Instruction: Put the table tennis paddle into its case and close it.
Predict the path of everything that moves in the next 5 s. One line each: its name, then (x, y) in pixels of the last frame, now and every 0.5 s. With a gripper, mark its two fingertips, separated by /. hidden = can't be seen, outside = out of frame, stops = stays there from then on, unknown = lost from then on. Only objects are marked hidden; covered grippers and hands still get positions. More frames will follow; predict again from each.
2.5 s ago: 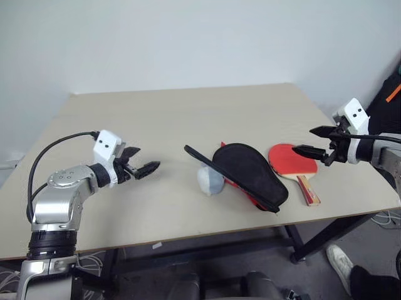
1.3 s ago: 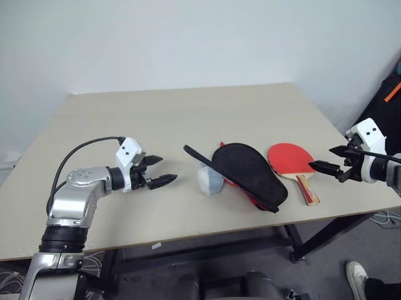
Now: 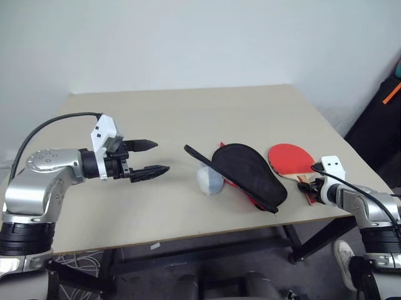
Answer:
red table tennis paddle: (294, 167) (296, 152) (243, 154) (241, 164) stops
red and black paddle case: (243, 176) (241, 176) (241, 176) (238, 175) (237, 177) (233, 180) (232, 181) (232, 181) (234, 181) (246, 164) (250, 166)
left gripper: (158, 144)/(170, 167) (153, 134)/(164, 158) (155, 138)/(165, 163) (156, 141)/(166, 165) (157, 142)/(168, 165) (157, 141)/(168, 164) (156, 147)/(167, 168) (154, 164)/(162, 180) (186, 170)/(190, 176) (234, 153)/(237, 157) (241, 177)/(251, 184)
right gripper: (308, 182)/(298, 185) (307, 167)/(296, 170) (264, 167)/(255, 172) (262, 174)/(255, 179) (261, 180)/(254, 184) (261, 180)/(254, 185) (273, 164)/(261, 172) (298, 122)/(278, 137) (300, 119)/(280, 134) (312, 126)/(291, 139) (312, 131)/(290, 142)

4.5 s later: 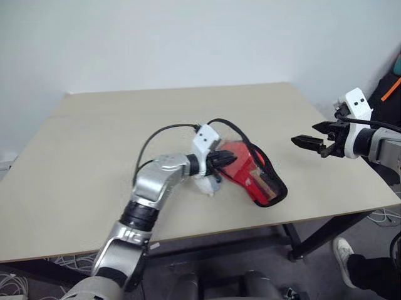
red table tennis paddle: (244, 166) (244, 166) (244, 166) (244, 166) (244, 167) (245, 169) (246, 169) (246, 172) (243, 182) (243, 198) (245, 201)
red and black paddle case: (246, 164) (250, 166) (250, 171) (251, 171) (251, 172) (252, 174) (253, 174) (252, 175) (248, 187) (247, 205) (249, 209)
blue and white plush keychain: (207, 180) (207, 180) (205, 180) (206, 181) (206, 182) (206, 184) (207, 183) (205, 183) (198, 185) (192, 190) (195, 188)
left gripper: (234, 153)/(237, 157) (241, 177)/(251, 184) (239, 197)/(258, 209) (254, 192)/(266, 199) (261, 187)/(266, 191) (262, 184)/(265, 186) (260, 185)/(263, 188) (251, 191)/(253, 195) (240, 204)/(242, 208) (236, 223)/(239, 227) (241, 227)/(244, 231)
right gripper: (312, 126)/(291, 139) (312, 131)/(290, 142) (307, 135)/(285, 146) (303, 136)/(281, 146) (301, 135)/(278, 145) (296, 136)/(274, 146) (296, 136)/(274, 146) (294, 137)/(272, 146) (290, 139)/(269, 148) (285, 141)/(264, 151) (282, 142)/(262, 151)

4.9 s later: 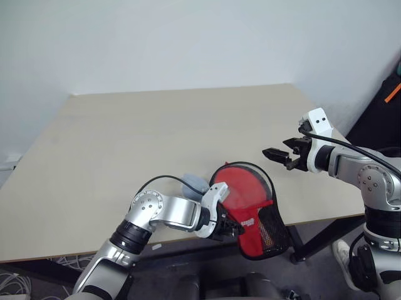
blue and white plush keychain: (195, 188) (194, 189) (194, 189) (194, 190) (194, 190) (197, 188) (201, 187) (199, 192) (198, 194) (193, 185) (190, 171)
left gripper: (241, 227)/(244, 231) (241, 227)/(245, 234) (241, 202)/(249, 212) (215, 180)/(223, 190) (178, 174)/(185, 182) (185, 184)/(194, 191) (192, 182)/(200, 190) (193, 193)/(202, 201) (195, 197)/(200, 202) (187, 185)/(190, 187) (182, 168)/(186, 171)
right gripper: (283, 142)/(262, 151) (281, 142)/(261, 152) (280, 133)/(260, 143) (267, 143)/(250, 153) (242, 163)/(232, 169) (228, 177)/(224, 180) (227, 184)/(224, 186) (227, 184)/(224, 186) (226, 183)/(223, 185) stops

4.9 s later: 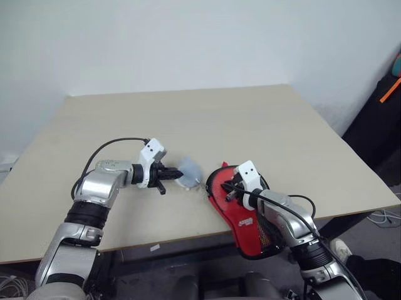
blue and white plush keychain: (189, 174) (197, 157) (213, 150) (229, 148) (243, 154) (248, 158) (247, 156) (247, 155) (248, 155) (247, 155) (244, 156)
left gripper: (180, 171)/(184, 174) (190, 155)/(194, 158) (209, 147)/(212, 150) (227, 145)/(229, 148) (237, 151)/(240, 154) (241, 151)/(243, 158) (235, 141)/(240, 155) (228, 143)/(233, 155) (220, 152)/(223, 156) (223, 163)/(226, 165) (234, 179)/(236, 181)
right gripper: (224, 182)/(221, 185) (224, 182)/(221, 185) (225, 182)/(222, 185) (226, 182)/(222, 185) (226, 183)/(223, 185) (226, 183)/(223, 186) (225, 184)/(222, 186) (234, 173)/(226, 179) (249, 156)/(233, 168) (258, 143)/(241, 156) (252, 142)/(238, 153)

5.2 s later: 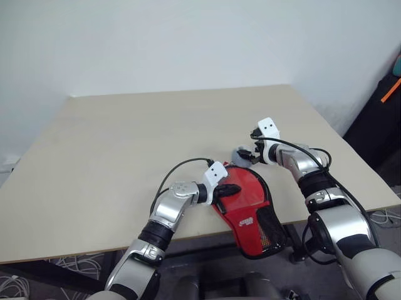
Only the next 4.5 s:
blue and white plush keychain: (242, 157) (244, 157) (250, 157) (264, 151) (272, 156) (292, 179) (307, 215) (320, 248) (304, 248) (303, 257)
left gripper: (239, 187)/(241, 189) (239, 188)/(241, 189) (238, 188)/(241, 190) (239, 184)/(241, 186) (239, 186)/(242, 188) (241, 186)/(244, 188) (243, 188)/(246, 189) (245, 188)/(247, 190) (244, 187)/(247, 189) (232, 174)/(240, 189)
right gripper: (249, 142)/(237, 152) (247, 149)/(242, 153) (253, 150)/(250, 153) (266, 145)/(263, 148) (275, 149)/(272, 152) (296, 170)/(292, 174) (311, 206)/(305, 212) (323, 237)/(318, 246) (305, 231)/(300, 246) (280, 184)/(275, 210)

